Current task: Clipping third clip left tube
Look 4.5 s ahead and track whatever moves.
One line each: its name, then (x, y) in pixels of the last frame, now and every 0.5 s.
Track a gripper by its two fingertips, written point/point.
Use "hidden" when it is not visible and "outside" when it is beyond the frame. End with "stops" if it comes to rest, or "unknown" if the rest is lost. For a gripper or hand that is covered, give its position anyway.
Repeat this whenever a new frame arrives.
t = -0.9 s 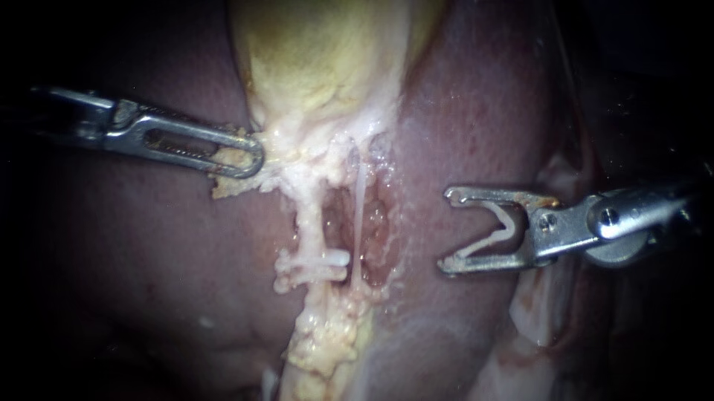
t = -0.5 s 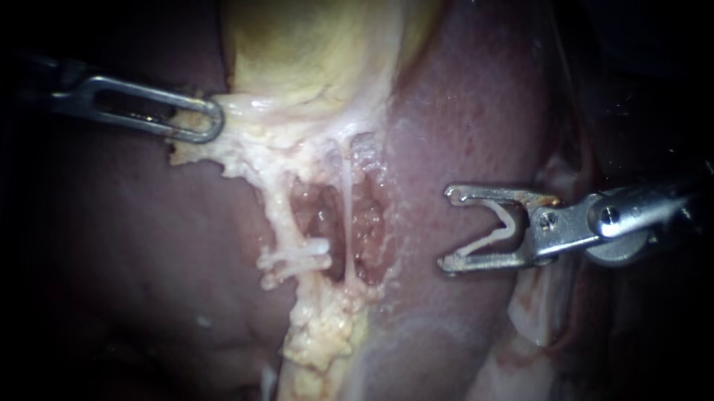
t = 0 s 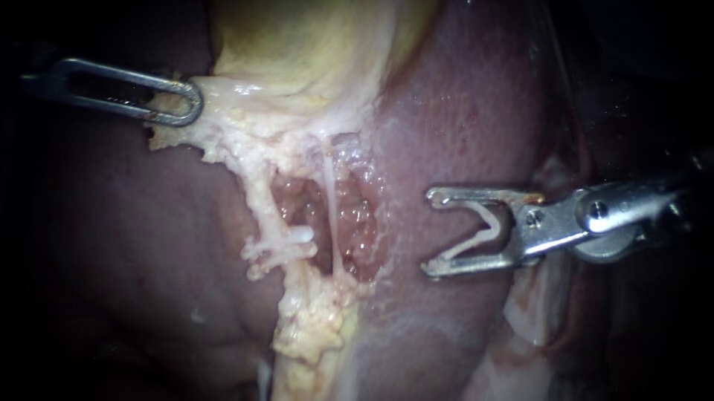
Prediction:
white surgical clip: (466, 233) (392, 233) (366, 227) (338, 223) (302, 222) (268, 219) (260, 216) (263, 214) (262, 206) (263, 196)
right gripper: (427, 196)/(422, 270) (355, 198)/(344, 268) (330, 193)/(321, 259) (305, 190)/(296, 254) (270, 189)/(261, 254) (234, 187)/(224, 252) (221, 186)/(212, 248) (220, 189)/(212, 238) (213, 199)/(211, 216) (214, 187)/(213, 200)

